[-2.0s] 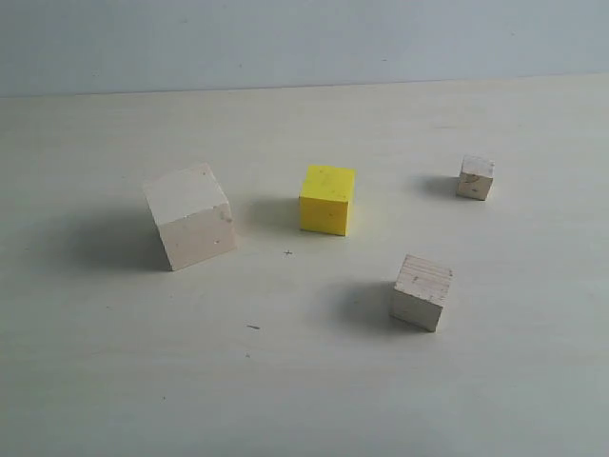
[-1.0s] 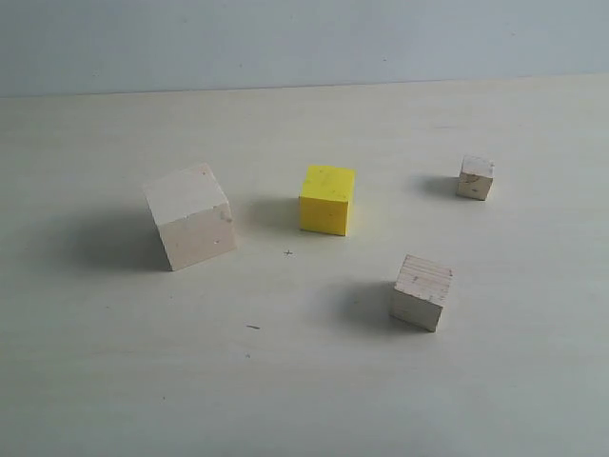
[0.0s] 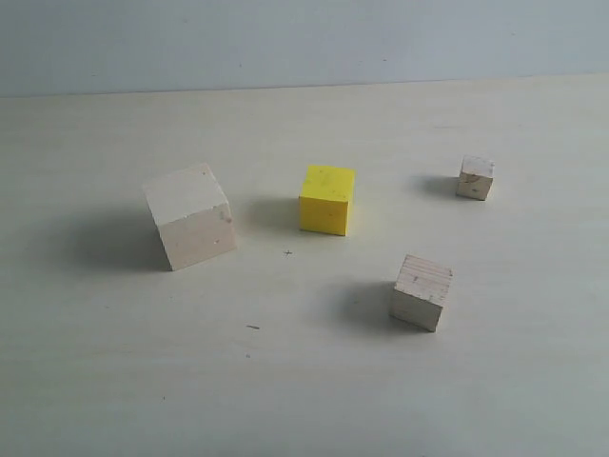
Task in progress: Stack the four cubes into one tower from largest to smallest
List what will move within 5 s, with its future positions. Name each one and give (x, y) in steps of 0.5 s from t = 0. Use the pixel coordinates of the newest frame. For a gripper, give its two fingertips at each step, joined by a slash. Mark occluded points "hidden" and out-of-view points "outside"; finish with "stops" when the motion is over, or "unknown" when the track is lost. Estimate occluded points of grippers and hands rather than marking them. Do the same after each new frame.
large wooden cube: (190, 216) (190, 216) (190, 216) (190, 216) (190, 216) (193, 219) (209, 236) (226, 252) stops
robot's left gripper: outside outside outside (91, 87)/(91, 87) (129, 139)/(130, 139) (152, 177)/(152, 177) (204, 191)/(205, 191) (223, 210)/(224, 210) (183, 178)/(184, 178) (145, 268)/(145, 268) (173, 265)/(174, 265)

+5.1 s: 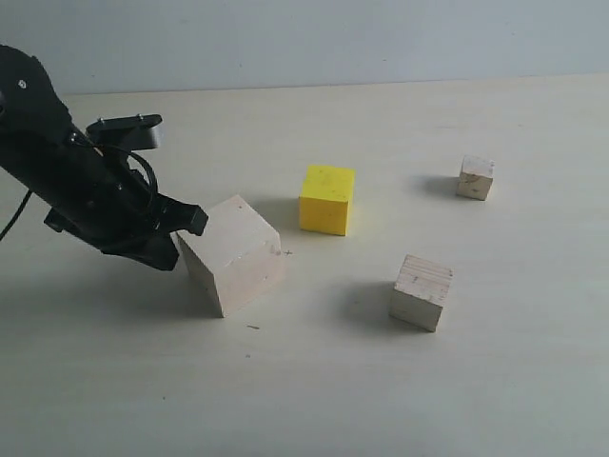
large wooden cube: (229, 255) (229, 253) (231, 251) (234, 250) (235, 250) (235, 250) (238, 248) (243, 244) (241, 238) stops
robot's left gripper: (175, 266)/(176, 266) (184, 243)/(185, 243) (198, 223)/(199, 223) (199, 245)/(200, 245) (194, 292)/(194, 292) (189, 310)/(190, 310) (234, 289)/(235, 289) (262, 280)/(263, 280) (259, 274)/(260, 274) (260, 245)/(261, 245) (205, 270)/(206, 270)

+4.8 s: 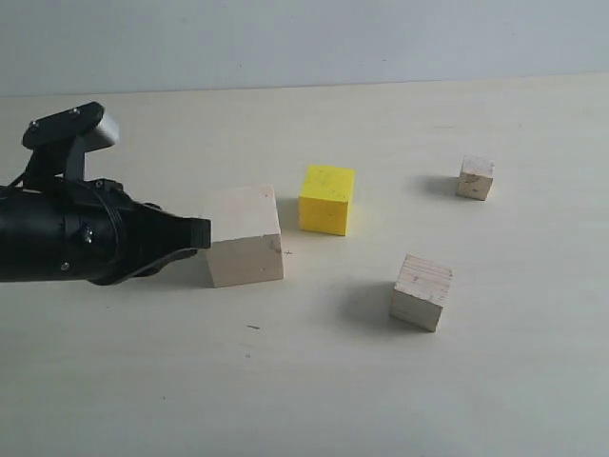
robot's left gripper: (202, 247)/(202, 247) (222, 281)/(222, 281) (227, 277)/(227, 277) (223, 270)/(223, 270) (167, 168)/(168, 168) (70, 55)/(70, 55) (76, 64)/(77, 64) (76, 65)/(77, 65) (82, 74)/(83, 74) (77, 65)/(78, 65) (54, 36)/(54, 36)
robot's right gripper: outside outside outside outside outside outside outside (449, 112)/(450, 112) (399, 186)/(400, 186) (389, 135)/(389, 135) outside

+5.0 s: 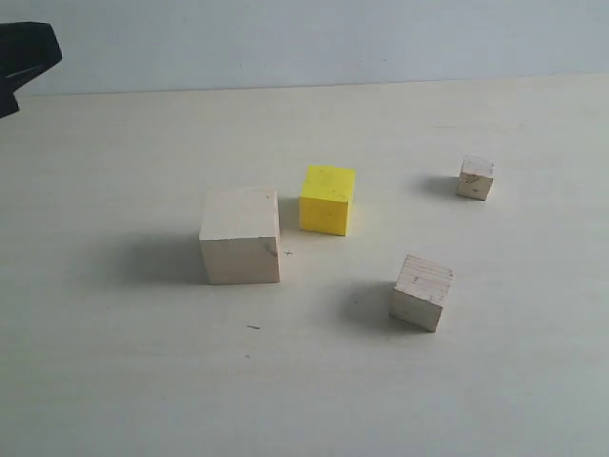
yellow cube: (326, 199) (326, 199) (326, 199) (326, 199) (326, 199) (326, 199) (326, 199) (326, 199) (326, 199) (328, 214) (281, 167)
robot's left gripper: (54, 36)/(54, 36) (61, 45)/(62, 45) (74, 62)/(75, 62) (62, 66)/(63, 66) (71, 85)/(72, 86) (70, 89)/(71, 89) (69, 90)/(70, 91) (72, 95)/(72, 96) (72, 98)/(73, 99) (76, 109)/(77, 109) (80, 119)/(81, 119)
robot's right gripper: outside (372, 79)/(372, 79) (384, 64)/(384, 64) (329, 125)/(337, 115) (318, 171)/(344, 127) (321, 163)/(346, 116) (323, 198)/(349, 147) (319, 207)/(347, 158) (316, 228)/(344, 182) (321, 231)/(337, 198) (309, 135)/(314, 92)

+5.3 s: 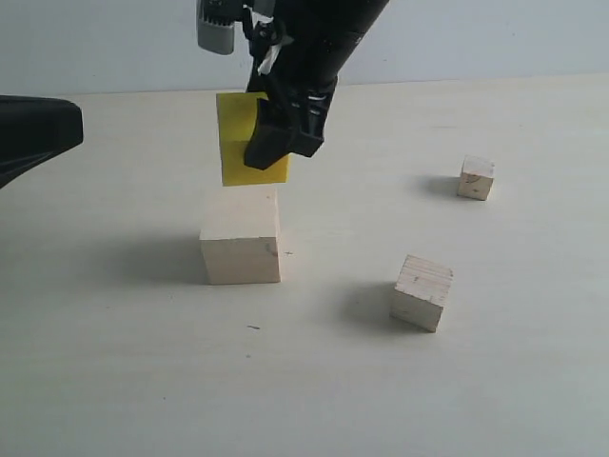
yellow cube: (252, 138) (245, 177) (241, 183) (237, 185) (237, 182) (240, 186) (237, 193) stops
robot's left gripper: (79, 122)/(80, 123) (79, 122)/(80, 123) (79, 122)/(80, 123) (82, 133)/(82, 134) (84, 144)/(85, 145) stops
robot's right gripper: (254, 164)/(252, 114) (245, 198)/(247, 153) (238, 201)/(243, 158) (236, 207)/(241, 164) (232, 201)/(239, 158) (240, 204)/(246, 161) (236, 214)/(242, 173) (233, 220)/(241, 171) (226, 214)/(238, 166) (222, 210)/(238, 163) (241, 217)/(253, 168)

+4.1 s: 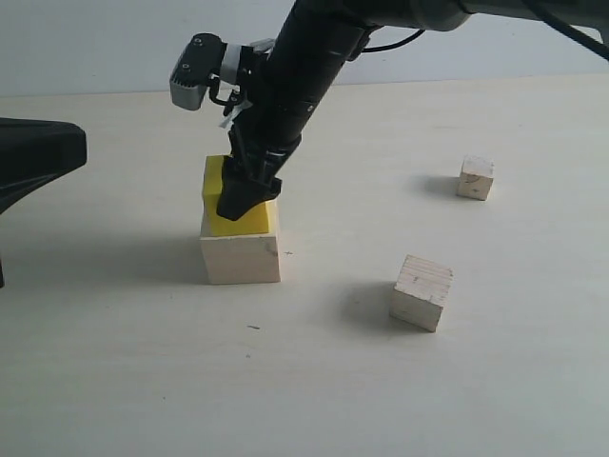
robot's left gripper: (83, 145)/(84, 146) (83, 145)/(84, 146) (83, 145)/(84, 146) (83, 145)/(84, 146) (83, 145)/(84, 146) (83, 145)/(84, 146) (83, 145)/(84, 146) (83, 145)/(84, 146) (81, 138)/(81, 139) (78, 131)/(79, 132) (69, 111)/(70, 112)
robot's right gripper: (226, 214)/(238, 166) (225, 213)/(240, 166) (243, 217)/(254, 169) (244, 217)/(255, 168) (250, 217)/(262, 168) (233, 216)/(249, 169) (222, 206)/(241, 159) (224, 211)/(243, 165) (225, 144)/(255, 100) (320, 68)/(346, 33) (398, 155)/(436, 132)

